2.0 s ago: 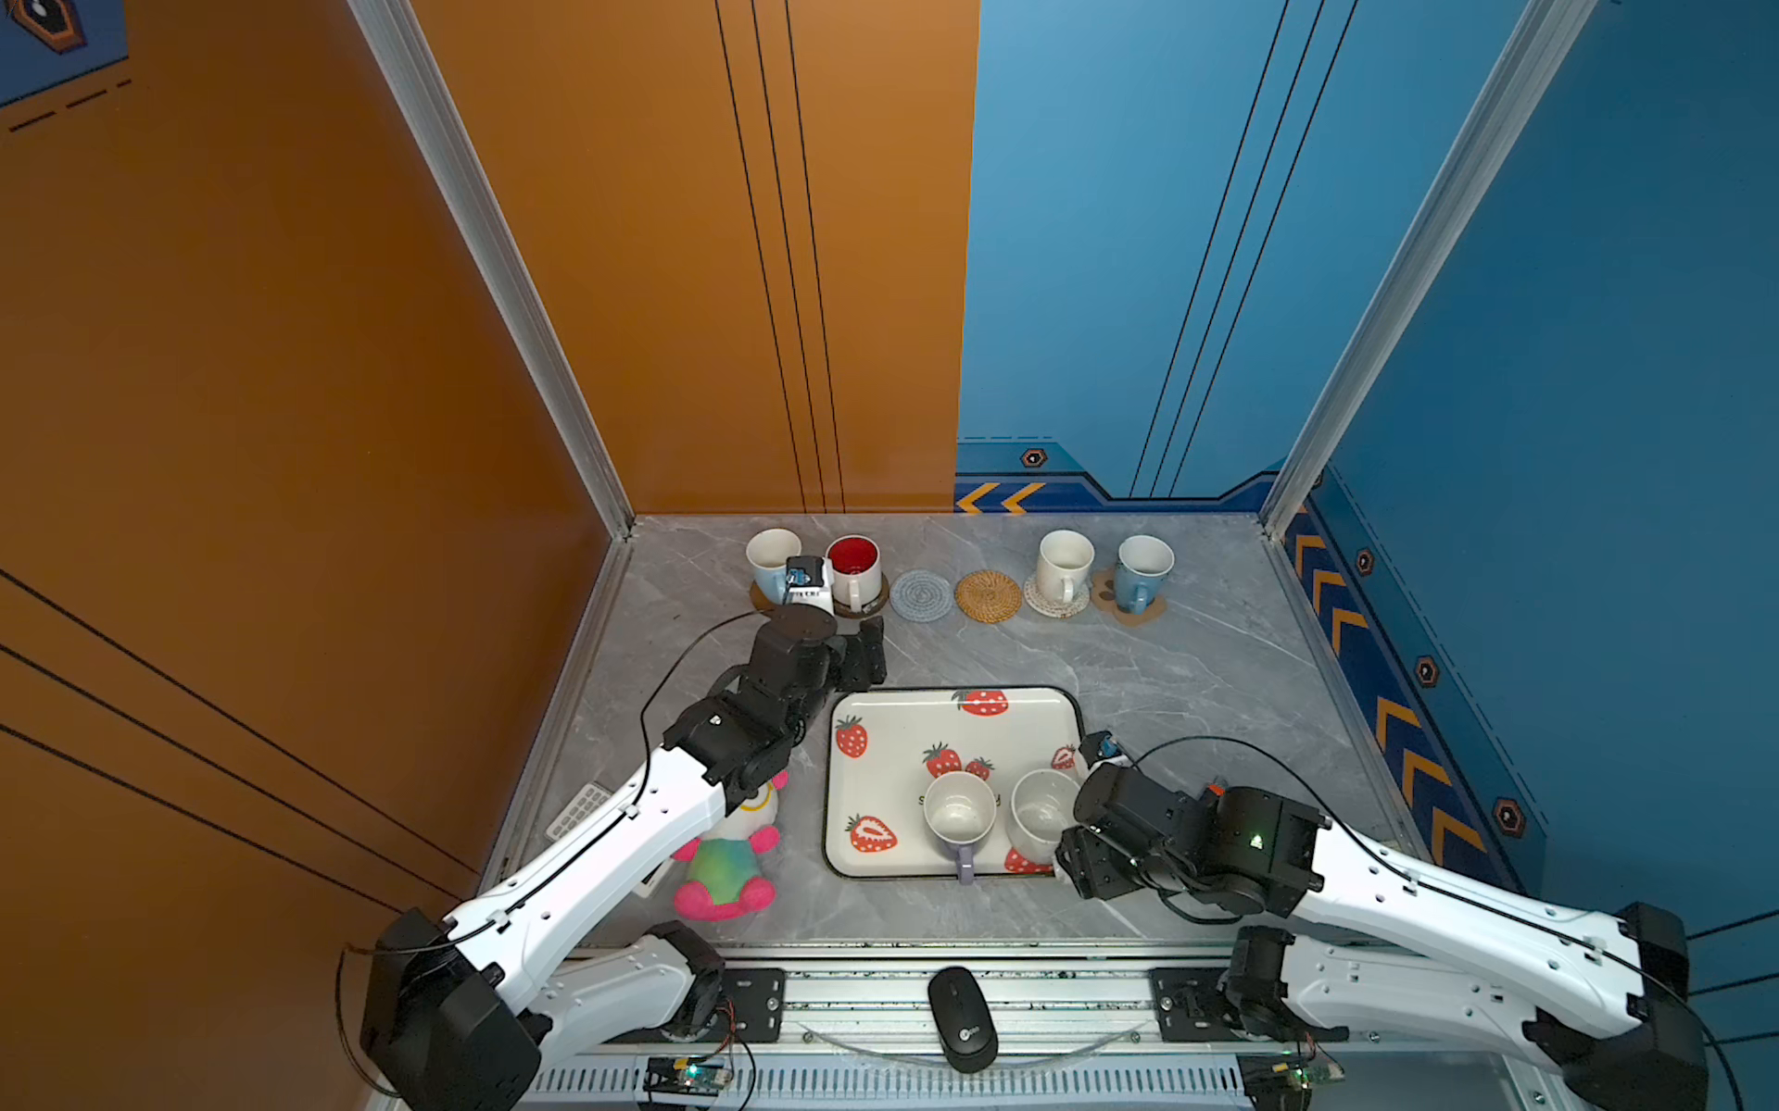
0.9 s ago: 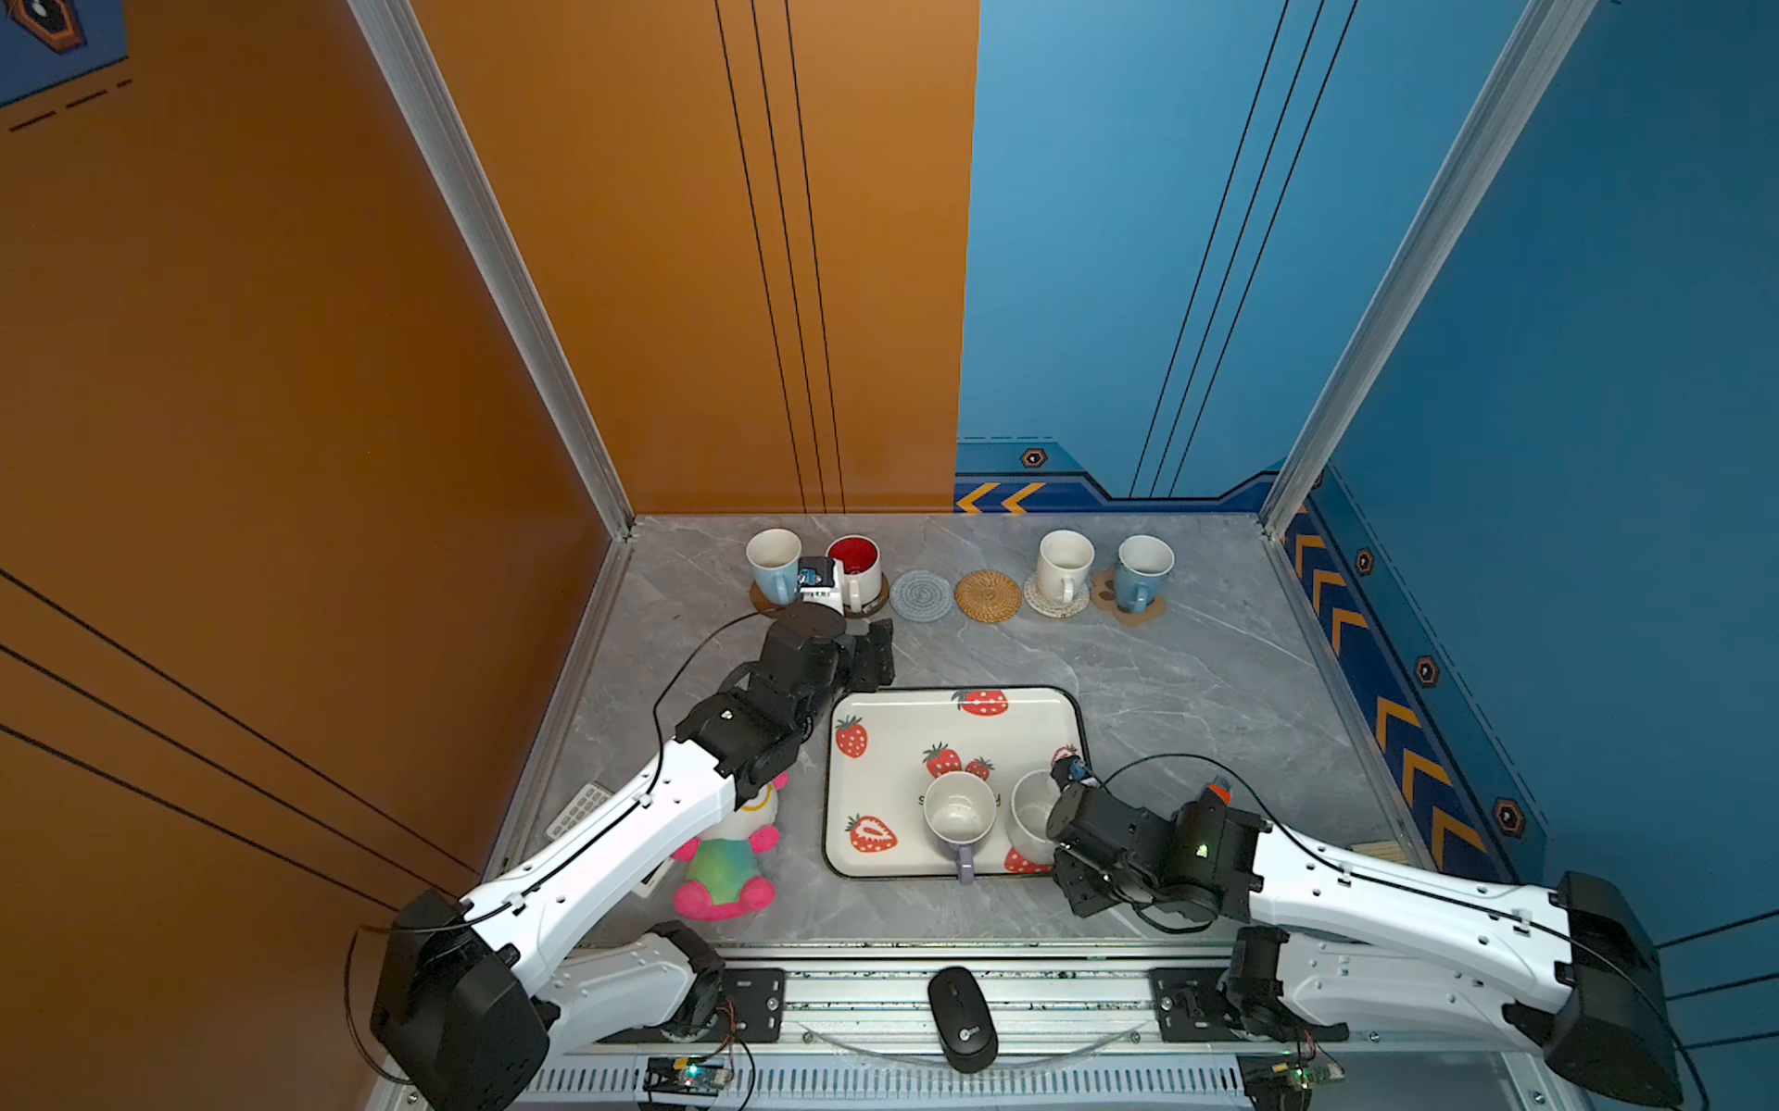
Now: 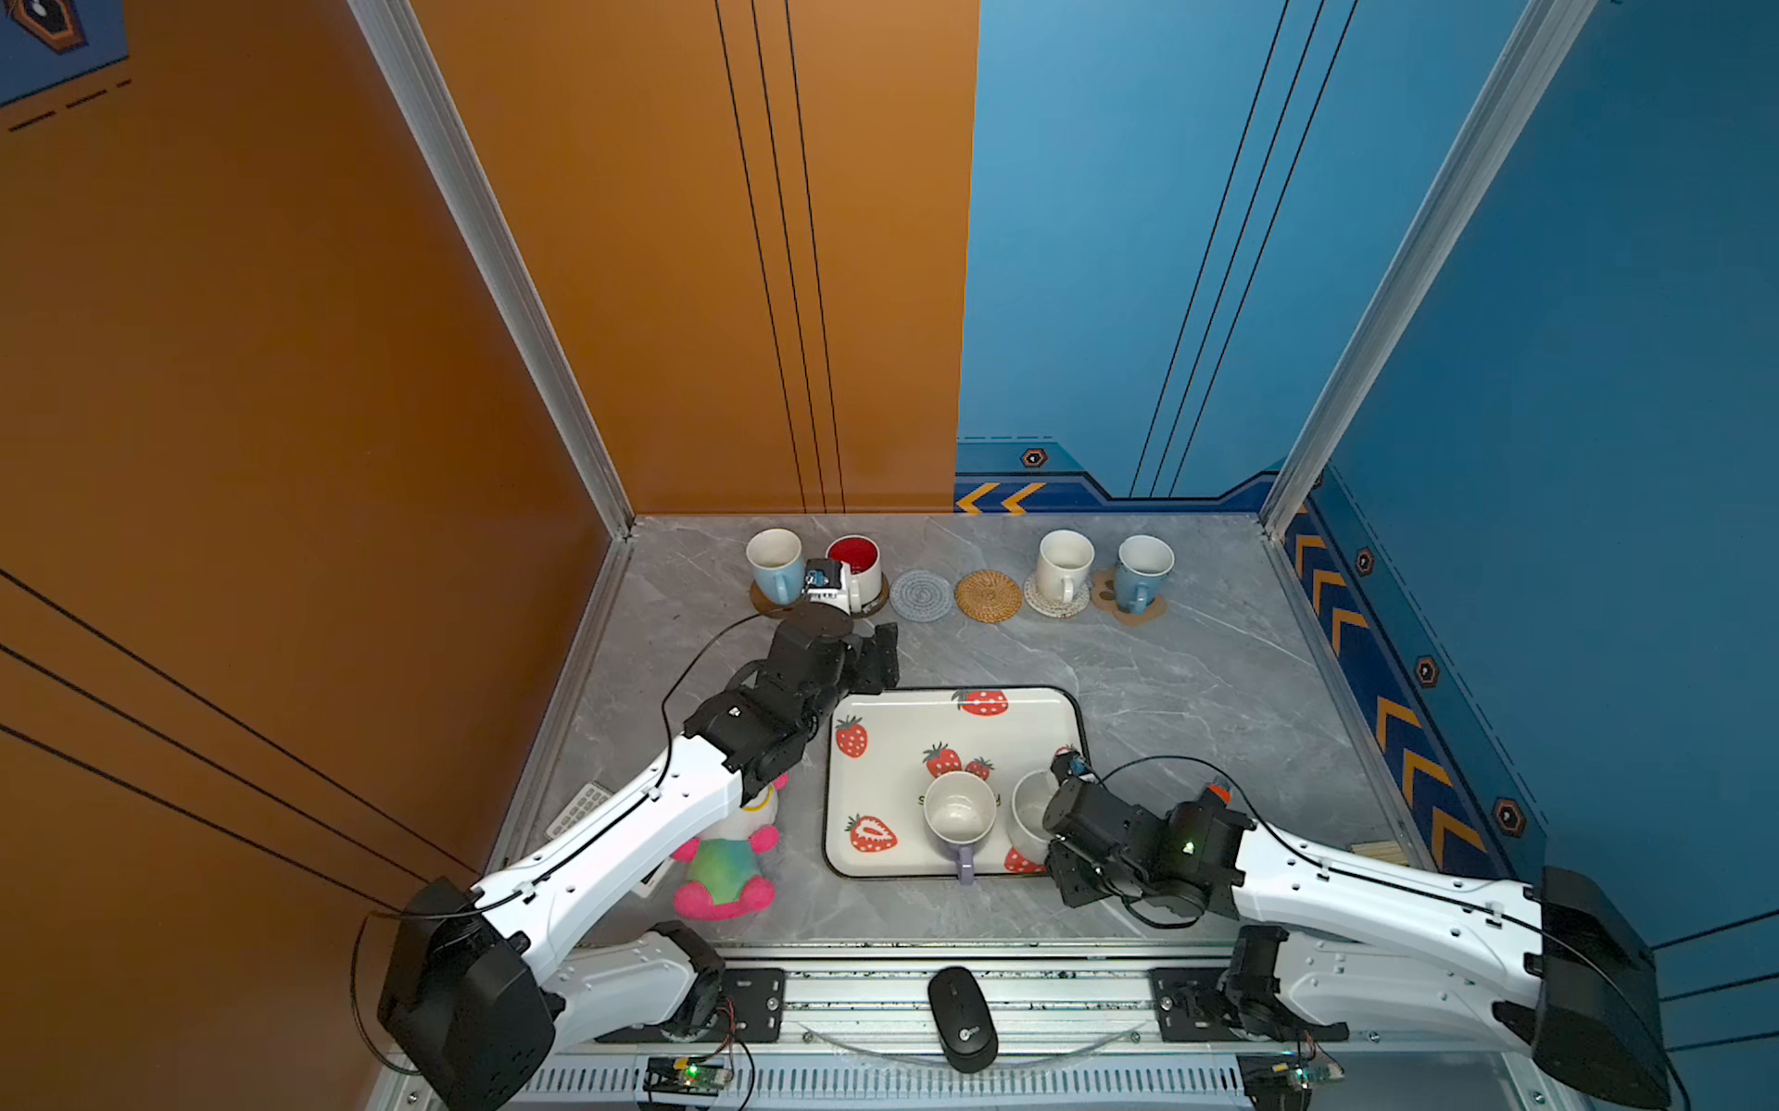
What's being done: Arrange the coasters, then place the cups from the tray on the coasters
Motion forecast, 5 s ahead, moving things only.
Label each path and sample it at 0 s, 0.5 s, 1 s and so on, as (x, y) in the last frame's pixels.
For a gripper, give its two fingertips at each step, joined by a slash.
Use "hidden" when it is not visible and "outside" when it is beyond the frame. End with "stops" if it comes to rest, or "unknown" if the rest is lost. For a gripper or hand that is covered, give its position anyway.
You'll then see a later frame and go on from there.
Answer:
white speckled mug: (1045, 814) (1045, 808) (1048, 794) (1051, 761) (1042, 714) (1022, 669) (999, 628) (982, 594) (980, 575) stops
robot's left gripper: (838, 629)/(895, 629) (838, 629)/(895, 629) (835, 627)/(893, 628) (833, 625)/(892, 626) (833, 625)/(891, 626) (826, 626)/(884, 626) (814, 630)/(872, 629) (795, 633)/(855, 630) stops
robot's right gripper: (1051, 866)/(1073, 859) (1058, 861)/(1068, 858) (1070, 849)/(1080, 846) (1072, 809)/(1083, 806) (1064, 761)/(1074, 757) (1042, 718)/(1053, 714) (1013, 667)/(1023, 663) (995, 625)/(1005, 622) (992, 603)/(1001, 600) stops

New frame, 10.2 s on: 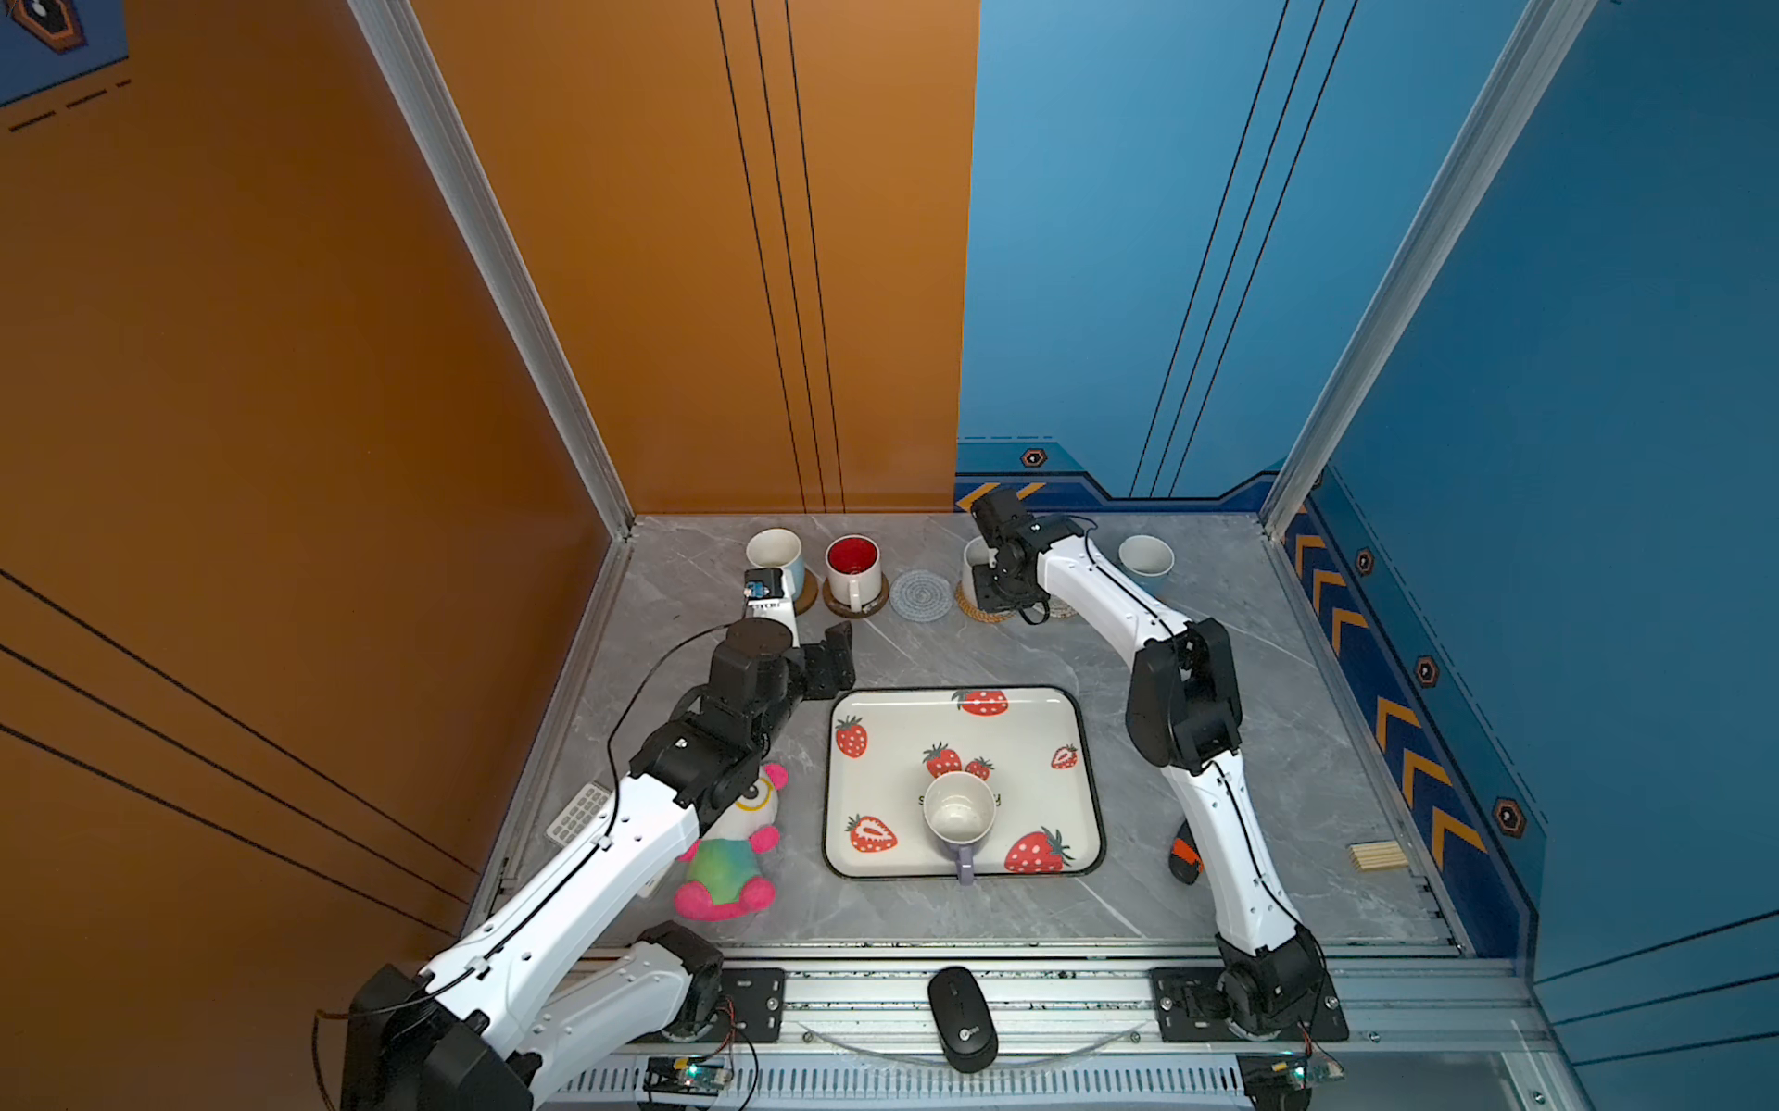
robot's left gripper: (787, 631)/(846, 627) (786, 632)/(845, 628) (784, 632)/(843, 628) (781, 631)/(841, 627) (777, 634)/(837, 629) (793, 638)/(853, 634) (857, 622)/(918, 627) (909, 627)/(972, 647) (927, 693)/(987, 725) (938, 755)/(998, 794) (950, 797)/(1009, 839)
robot's right gripper: (995, 599)/(1007, 598) (993, 597)/(1008, 595) (989, 598)/(1011, 595) (989, 617)/(1020, 612) (994, 618)/(1035, 613) (989, 594)/(1042, 595) (1006, 604)/(1061, 612) (1021, 601)/(1073, 614) stops

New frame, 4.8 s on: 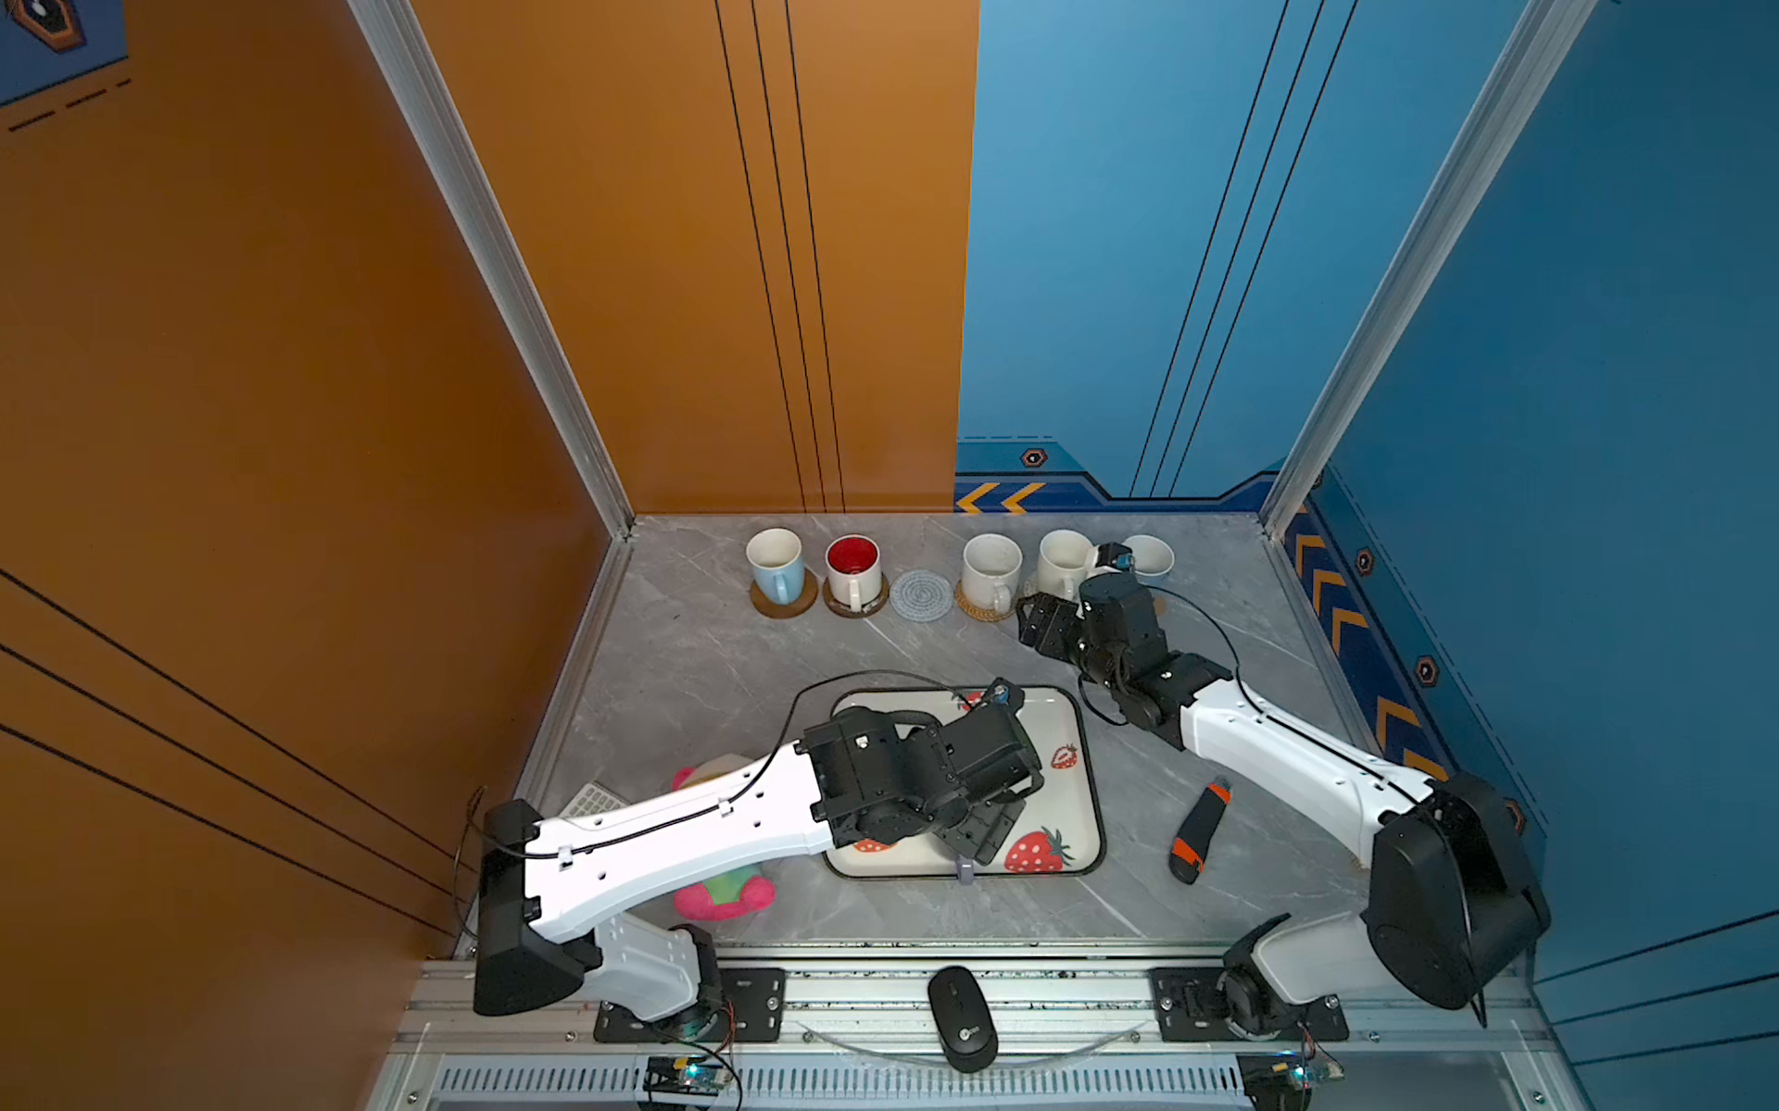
robot's left gripper: (946, 776)/(1006, 818) (940, 814)/(1000, 854) (944, 839)/(1003, 873) (946, 852)/(1000, 873) (946, 856)/(990, 870) (940, 860)/(977, 871) (942, 860)/(973, 869) (949, 864)/(966, 869) (955, 860)/(964, 864) (954, 858)/(963, 861) (949, 847)/(958, 850)

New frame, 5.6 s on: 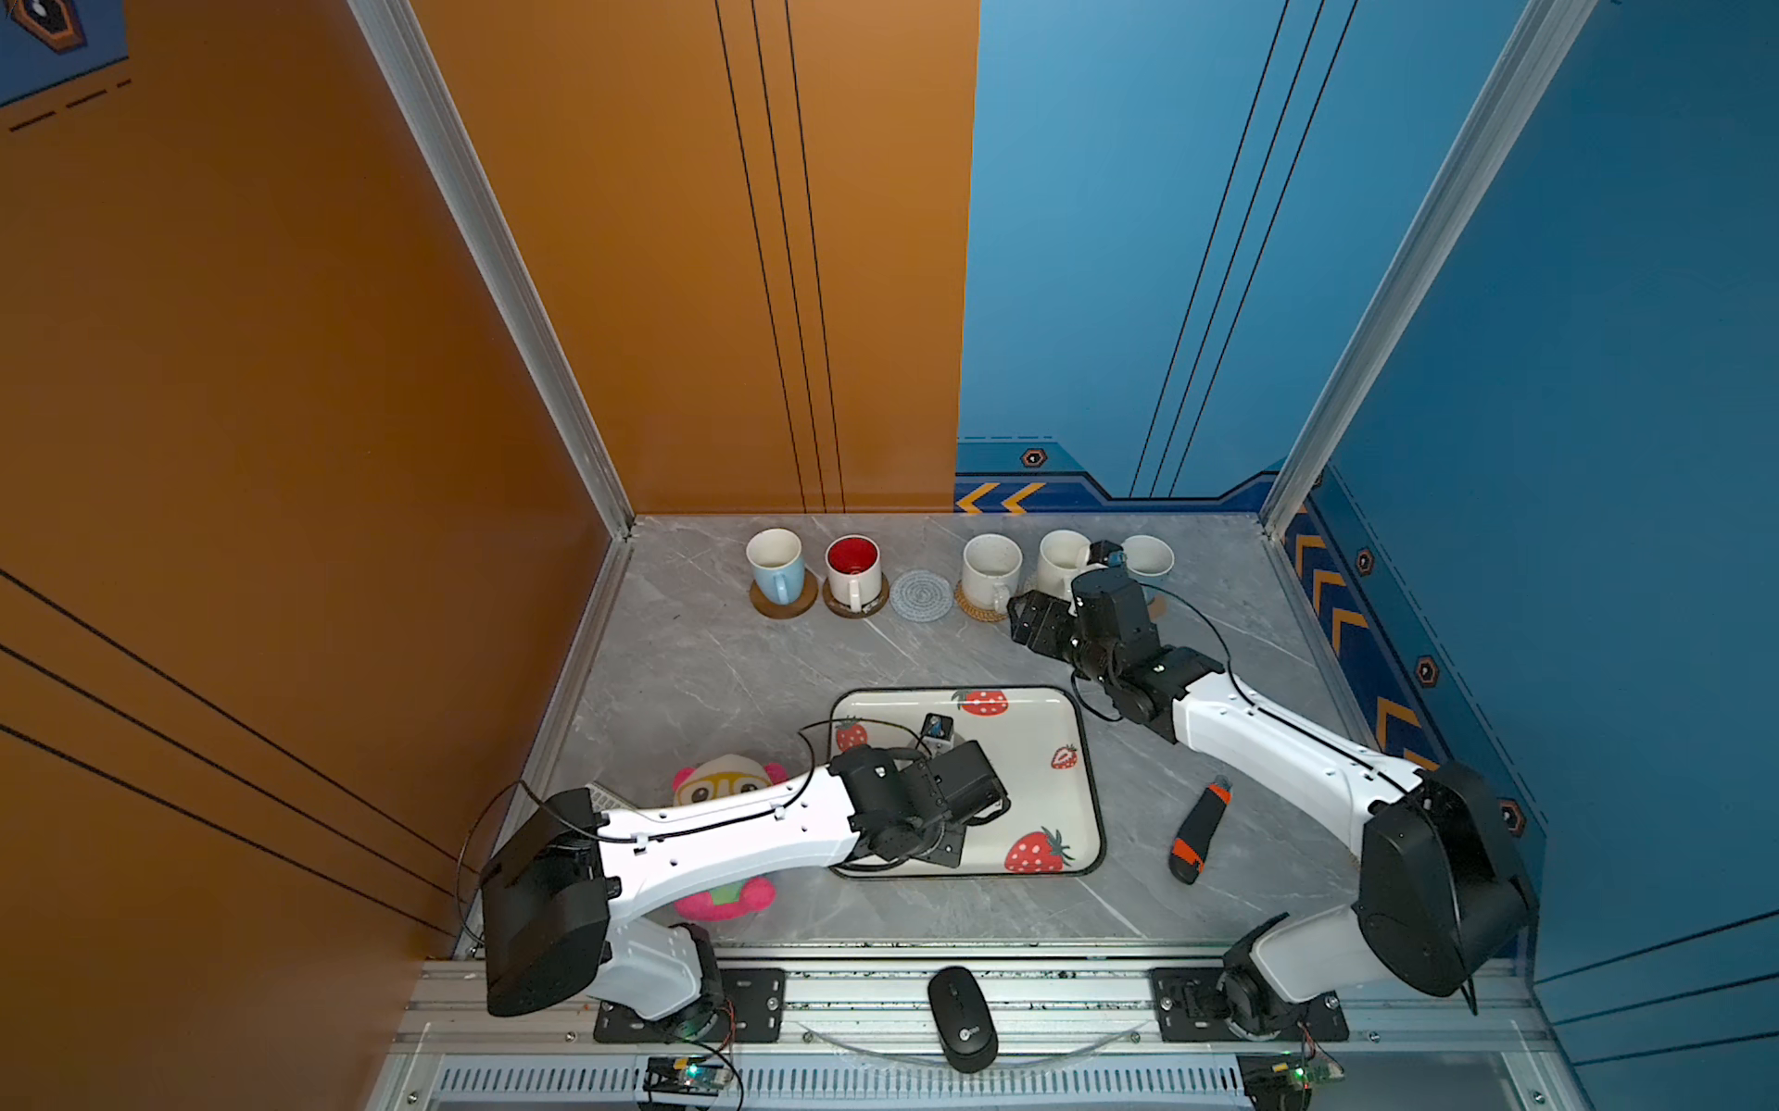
robot's left gripper: (930, 823)/(939, 825) (912, 766)/(921, 768) (900, 719)/(909, 720) (911, 661)/(920, 663) (918, 622)/(926, 623) (918, 620)/(926, 621) stops
robot's right gripper: (1013, 605)/(1062, 621) (982, 608)/(1032, 620) (990, 612)/(1042, 622) (1010, 605)/(1065, 614) (1052, 602)/(1109, 615) (1064, 605)/(1122, 619) stops

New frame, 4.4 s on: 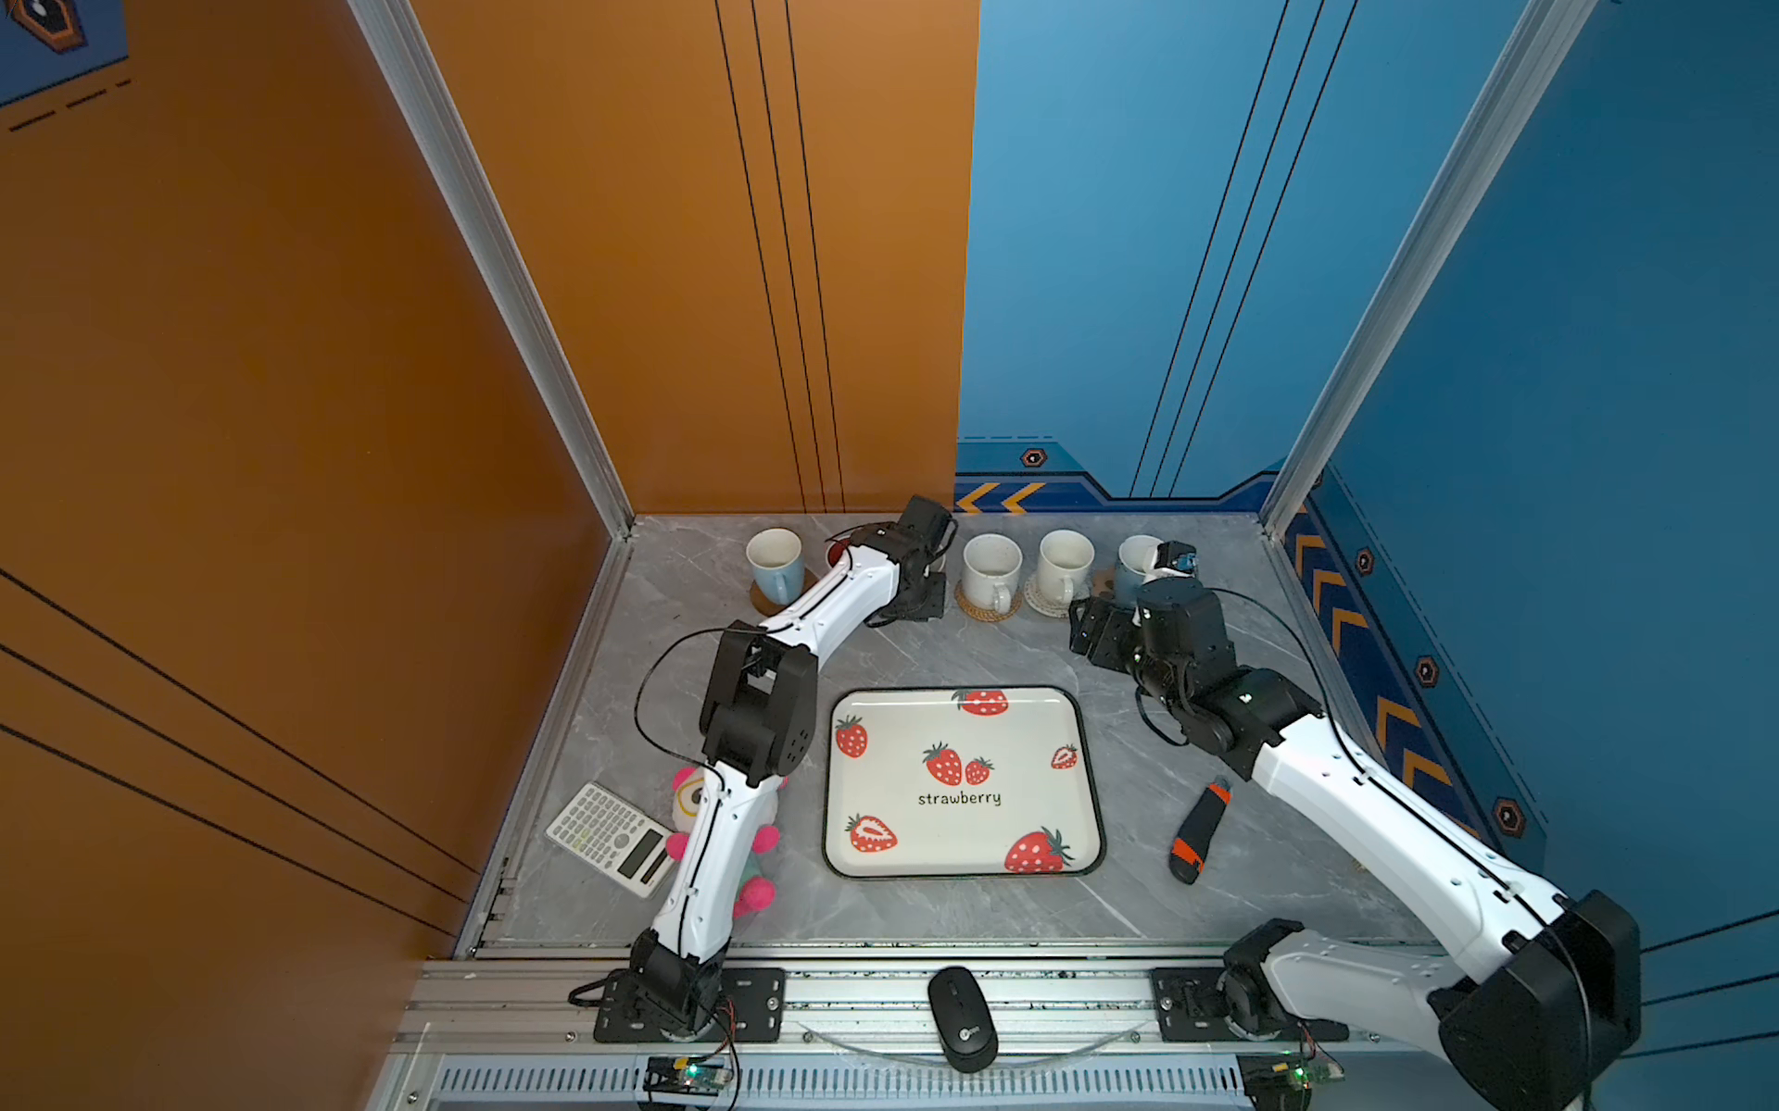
robot's left gripper: (913, 603)/(920, 603) (913, 608)/(921, 609) (914, 608)/(921, 608) (914, 603)/(926, 603) (907, 602)/(931, 603) (904, 588)/(931, 590) (789, 606)/(842, 610) (672, 694)/(750, 684) (657, 702)/(728, 686) (677, 683)/(744, 671) (683, 675)/(749, 666)
robot's right gripper: (1076, 608)/(1135, 623) (1076, 607)/(1135, 623) (1076, 608)/(1135, 623) (1076, 609)/(1135, 625) (1074, 610)/(1132, 626) (1069, 614)/(1127, 629) (1067, 618)/(1127, 630) (1107, 647)/(1180, 658) (1163, 669)/(1239, 686) (1175, 664)/(1250, 679) (1165, 670)/(1235, 680)

